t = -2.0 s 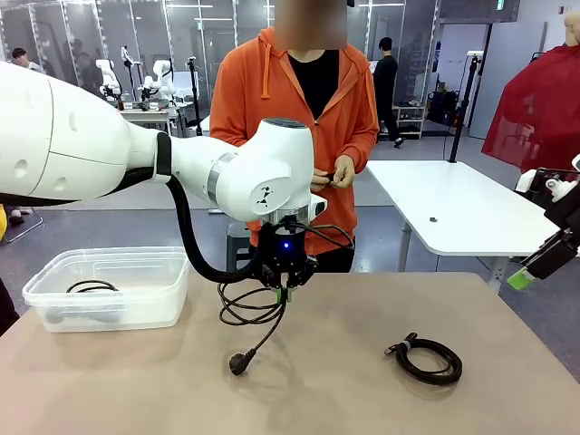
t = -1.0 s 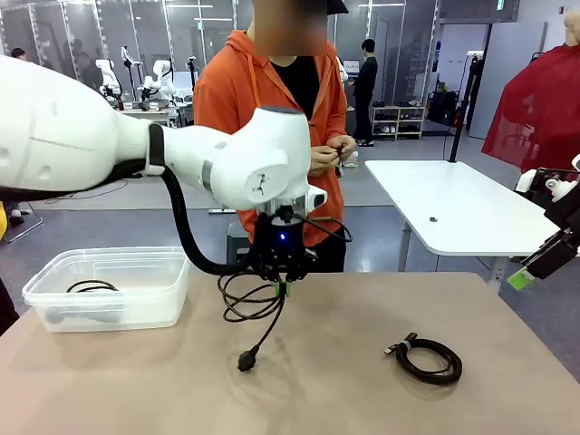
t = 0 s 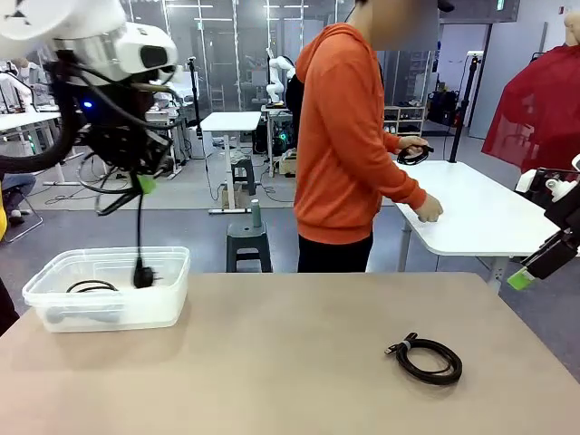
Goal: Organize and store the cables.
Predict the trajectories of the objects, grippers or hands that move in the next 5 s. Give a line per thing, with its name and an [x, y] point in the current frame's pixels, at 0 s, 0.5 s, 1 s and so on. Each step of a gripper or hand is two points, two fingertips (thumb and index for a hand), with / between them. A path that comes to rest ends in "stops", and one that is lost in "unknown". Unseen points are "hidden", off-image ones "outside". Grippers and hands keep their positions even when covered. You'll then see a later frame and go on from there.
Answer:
black power cord with plug: [121, 213] [112, 215] [95, 203] [71, 202] [74, 226] [77, 249] [81, 270] [85, 287] [92, 289] stops
coiled black cable: [413, 155] [413, 159] [413, 162] [407, 160] [372, 167] [338, 174] [322, 173] [316, 171] [333, 177] [342, 180] [342, 180]
small grey cable tie: [433, 219] hidden [430, 218] hidden hidden hidden hidden [322, 168] [336, 178] [344, 184] [343, 184]
hand on the left: [438, 215]/[435, 220] [440, 217]/[436, 223] [439, 213]/[435, 217] [429, 201]/[428, 207] [383, 180]/[386, 186] [337, 160]/[344, 165] [320, 158]/[326, 161] [315, 162]/[320, 164] [330, 171]/[335, 176] [339, 176]/[344, 183] [338, 176]/[344, 182]
hand on the right: [423, 143]/[420, 151] [422, 151]/[419, 158] [423, 154]/[419, 161] [417, 148]/[414, 156] [379, 151]/[377, 159] [340, 154]/[341, 163] [327, 160]/[326, 169] [325, 167]/[321, 176] [339, 176]/[334, 185] [346, 181]/[341, 190] [345, 180]/[340, 189]
robot's left gripper: [147, 191]/[139, 189] [140, 194]/[132, 192] [107, 183]/[100, 179] [86, 183]/[80, 179] [93, 205]/[88, 202] [87, 235]/[82, 232] [91, 270]/[85, 268] [96, 284]/[90, 283] [107, 277]/[83, 272] [112, 266]/[82, 261] [116, 263]/[80, 258]

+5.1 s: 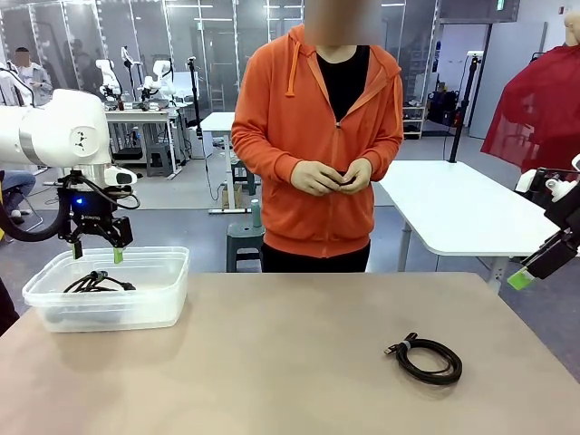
coiled black cable: [342, 179] [332, 177] [327, 175] [326, 175] [328, 178] stops
small grey cable tie: [343, 184] [336, 181] stops
hand on the left: [338, 176]/[343, 182] [331, 175]/[337, 182] [326, 174]/[333, 181] [325, 175]/[332, 182] [328, 173]/[332, 184] [330, 172]/[333, 184] [329, 169]/[333, 181] [329, 170]/[333, 179] [328, 172]/[334, 182] stops
hand on the right: [344, 180]/[340, 188] [338, 178]/[335, 186] [333, 177]/[329, 186] [333, 178]/[328, 187] [335, 181]/[329, 189] [336, 179]/[330, 188] [336, 173]/[332, 184] [336, 176]/[331, 185] [337, 179]/[332, 188] stops
robot's left gripper: [116, 263]/[80, 258] [116, 263]/[80, 258] [116, 263]/[80, 258] [122, 245]/[86, 243] [116, 204]/[79, 205] [84, 203]/[48, 198] [46, 225]/[22, 213] [41, 228]/[21, 217] stops
robot's right gripper: [527, 268]/[513, 284] [527, 268]/[513, 284] [527, 268]/[513, 284] [527, 268]/[513, 284] [527, 268]/[513, 284] [527, 268]/[513, 284] [527, 268]/[513, 284] [527, 268]/[513, 284] [527, 268]/[513, 284] [493, 257]/[499, 287] [446, 264]/[455, 291]

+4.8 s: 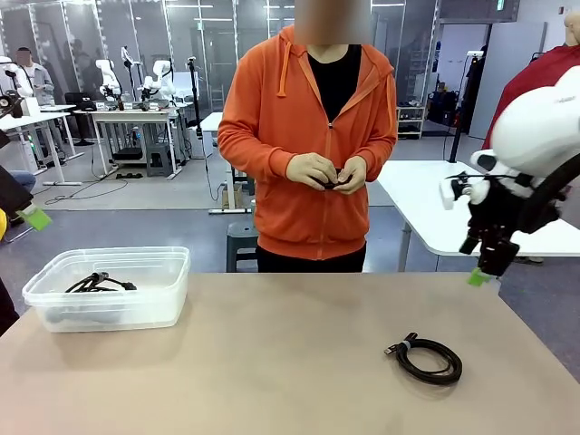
coiled black cable: [427, 361] [427, 361] [427, 361] [427, 361] [427, 361] [427, 361] [427, 361] [427, 362] [418, 365] [419, 357] [414, 331]
coiled black cable: [328, 179] [329, 179] [329, 178] [330, 177] [329, 178] [330, 178] [330, 173] [330, 163] [335, 145] [337, 147] [338, 151]
small grey cable tie: [334, 182] [334, 183] [334, 182] [334, 182] [335, 182] [338, 180] [338, 171] [337, 150] [343, 130] [340, 130] [343, 136]
hand on the left: [331, 173]/[337, 182] [333, 172]/[334, 183] [332, 172]/[335, 182] [331, 172]/[335, 182] [332, 172]/[336, 182] [336, 170]/[337, 183] [334, 165]/[336, 177] [329, 150]/[334, 157] [335, 134]/[343, 127] [338, 135]/[340, 128] [339, 138]/[341, 131]
hand on the right: [340, 179]/[334, 188] [340, 179]/[333, 188] [339, 179]/[333, 188] [339, 179]/[332, 187] [340, 180]/[333, 188] [341, 179]/[335, 187] [339, 169]/[336, 177] [341, 151]/[340, 159] [344, 125]/[343, 134] [342, 129]/[343, 136] [344, 133]/[344, 140]
robot's right gripper: [464, 255]/[471, 283] [424, 287]/[435, 314] [416, 304]/[426, 330] [417, 304]/[427, 330] [407, 319]/[422, 344] [402, 330]/[422, 355] [400, 337]/[420, 362] [405, 352]/[409, 357] [404, 348]/[406, 351] [404, 342]/[407, 346] [400, 306]/[403, 311]

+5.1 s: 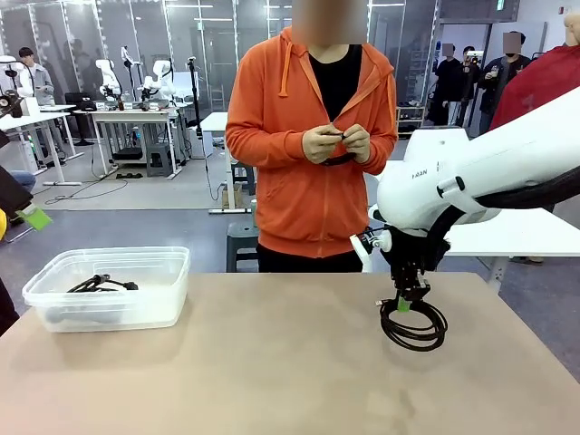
coiled black cable: [413, 324] [391, 319] [331, 334] [295, 352] [288, 366] stops
coiled black cable: [338, 151] [354, 168] [360, 195] [385, 220] [403, 248] [411, 299] [416, 330] [418, 337] stops
small grey cable tie: [343, 137] hidden hidden hidden hidden [436, 314] [438, 326] [439, 334] stops
hand on the left: [340, 139]/[342, 132] [343, 160]/[347, 174] [325, 182]/[328, 193] [303, 204]/[300, 215] [288, 219]/[285, 228] [271, 224]/[267, 233] [263, 223]/[260, 232] [261, 237]/[257, 247] [257, 264]/[253, 274] [258, 268]/[254, 278] [262, 258]/[258, 266]
hand on the right: [344, 134]/[344, 140] [364, 163]/[362, 172] [379, 191]/[376, 201] [405, 214]/[406, 225] [422, 243]/[431, 248] [427, 290]/[440, 294] [428, 310]/[448, 323] [404, 291]/[421, 308] [366, 259]/[371, 270] [356, 249]/[356, 259] [365, 255]/[366, 265]
robot's left gripper: [41, 228]/[21, 216] [41, 228]/[21, 216] [42, 228]/[21, 216] [42, 228]/[21, 216] [42, 228]/[21, 216] [42, 228]/[21, 216] [42, 228]/[21, 216] [42, 228]/[21, 216] [40, 228]/[20, 216] [65, 234]/[48, 215] [136, 254]/[124, 235]
robot's right gripper: [399, 304]/[402, 310] [380, 300]/[382, 305] [327, 313]/[328, 318] [292, 330]/[292, 335] [286, 348]/[286, 353] [286, 347]/[286, 357] [284, 334]/[284, 358] [287, 320]/[287, 347] [295, 303]/[293, 329] [341, 272]/[337, 297] [419, 255]/[409, 277]

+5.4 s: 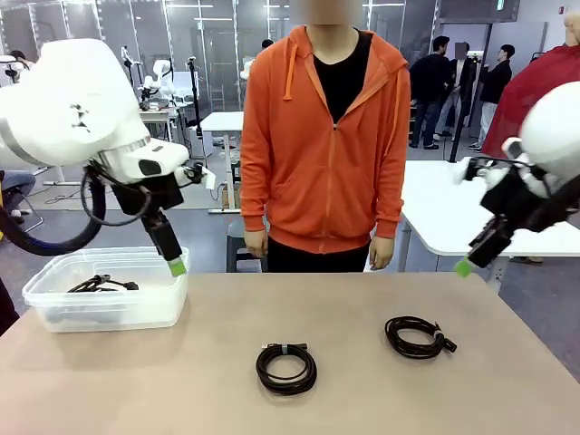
hand on the left: [266, 249]/[261, 256] [264, 252]/[260, 260] [249, 257]/[246, 265] [232, 259]/[229, 267] [239, 262]/[236, 270] [244, 262]/[240, 270] [245, 260]/[242, 268] stops
hand on the right: [372, 260]/[373, 269] [370, 258]/[373, 266] [347, 262]/[350, 270] [327, 264]/[330, 272] [331, 262]/[333, 270] [334, 261]/[336, 269] [336, 261]/[338, 269] stops
robot's left gripper: [179, 275]/[168, 254] [194, 283]/[185, 262] [190, 292]/[183, 270] [190, 294]/[183, 273] [202, 298]/[194, 276] [248, 317]/[241, 294] [261, 338]/[258, 312] [278, 352]/[276, 324] [284, 357]/[281, 330] [284, 356]/[283, 348] [285, 352]/[285, 343]
robot's right gripper: [476, 249]/[462, 271] [534, 243]/[516, 262] [547, 229]/[534, 249] stops

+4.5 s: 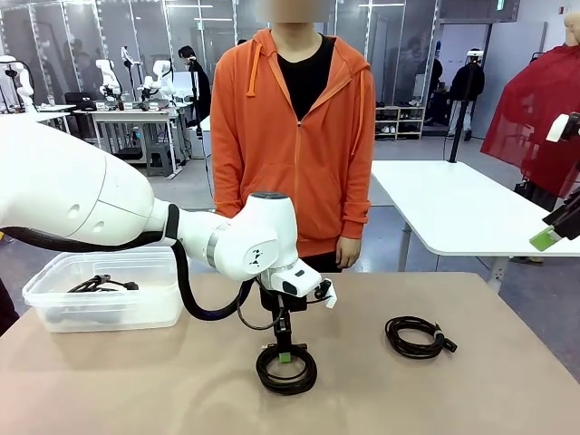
coiled black cable: [286, 369] [285, 362] [285, 363] [276, 328] [271, 308] [255, 304] [173, 273] [129, 261] [127, 259] [130, 260] [133, 257]
robot's left gripper: [284, 356]/[283, 348] [285, 352]/[285, 343] [284, 350]/[284, 345] [273, 309]/[273, 304] [272, 297]/[272, 292] [265, 295]/[266, 290] [185, 263]/[190, 259] [141, 244]/[144, 239] [140, 245]/[143, 240] [141, 246]/[145, 241] [146, 244]/[149, 239]

